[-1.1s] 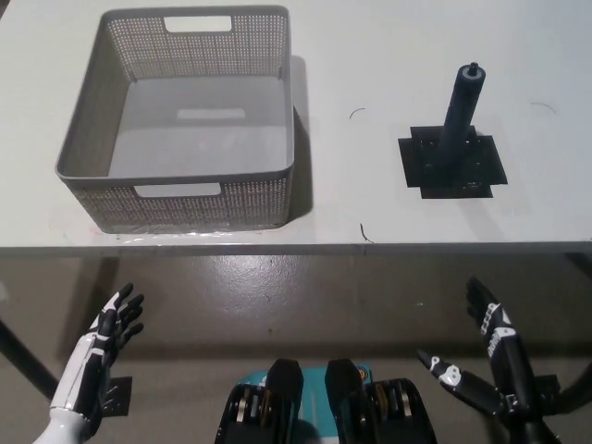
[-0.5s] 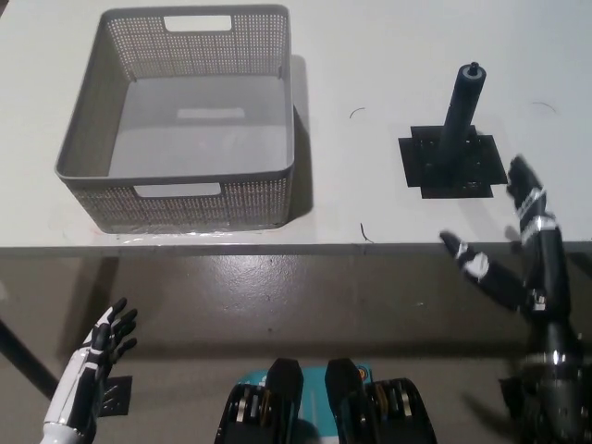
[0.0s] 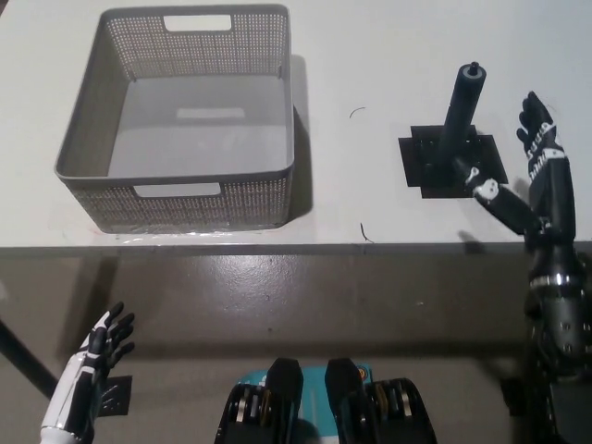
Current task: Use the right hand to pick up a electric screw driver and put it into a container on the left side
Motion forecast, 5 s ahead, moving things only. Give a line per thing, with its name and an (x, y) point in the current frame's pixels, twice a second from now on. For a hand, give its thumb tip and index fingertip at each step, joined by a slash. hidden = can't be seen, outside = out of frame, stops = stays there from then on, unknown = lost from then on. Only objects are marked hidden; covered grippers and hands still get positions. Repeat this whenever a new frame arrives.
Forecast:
black electric screwdriver: (460, 116) (460, 116) (460, 116) (459, 115) (459, 114) (447, 116) (438, 88) (389, 29) (292, 8) (200, 25) (233, 95)
left hand: (101, 329)/(121, 303) (102, 331)/(122, 305) (102, 334)/(123, 308) (102, 337)/(123, 310) (102, 339)/(124, 312) (101, 338)/(122, 310) (100, 337)/(121, 308) (100, 338)/(122, 308) (104, 335)/(125, 305) (113, 328)/(131, 298) (120, 325)/(139, 296)
right hand: (456, 161)/(532, 92) (446, 139)/(507, 91) (431, 131)/(484, 100) (420, 109)/(478, 98) (417, 80)/(480, 85) (424, 102)/(421, 87) (415, 70)/(418, 49) (362, 15)/(367, 3) (259, 0)/(268, 0) (161, 0)/(173, 0) (204, 78)/(213, 57)

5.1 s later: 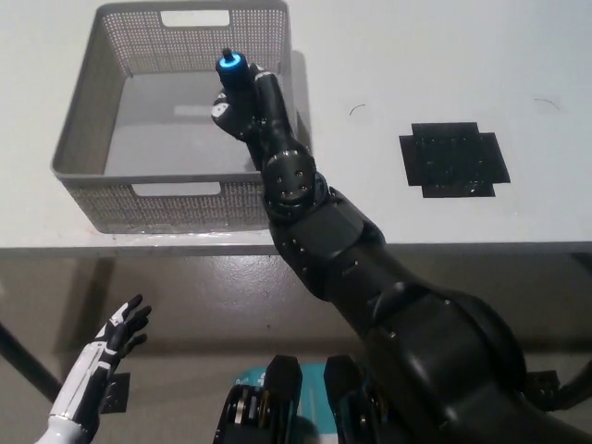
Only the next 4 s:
black electric screwdriver: (245, 112) (244, 137) (251, 151) (260, 159) (269, 169) stops
left hand: (121, 325)/(141, 296) (136, 347)/(157, 321) (154, 357)/(174, 332) (159, 368)/(178, 344) (158, 380)/(177, 359) (142, 393)/(160, 371) (124, 394)/(143, 371) (112, 381)/(133, 356) (109, 374)/(130, 349)
right hand: (220, 97)/(228, 71) (205, 98)/(229, 65) (190, 92)/(234, 49) (239, 58)/(299, 28) (329, 0)/(407, 0) (416, 178)/(490, 132) (460, 334)/(520, 261) (446, 374)/(495, 314) (441, 384)/(488, 327)

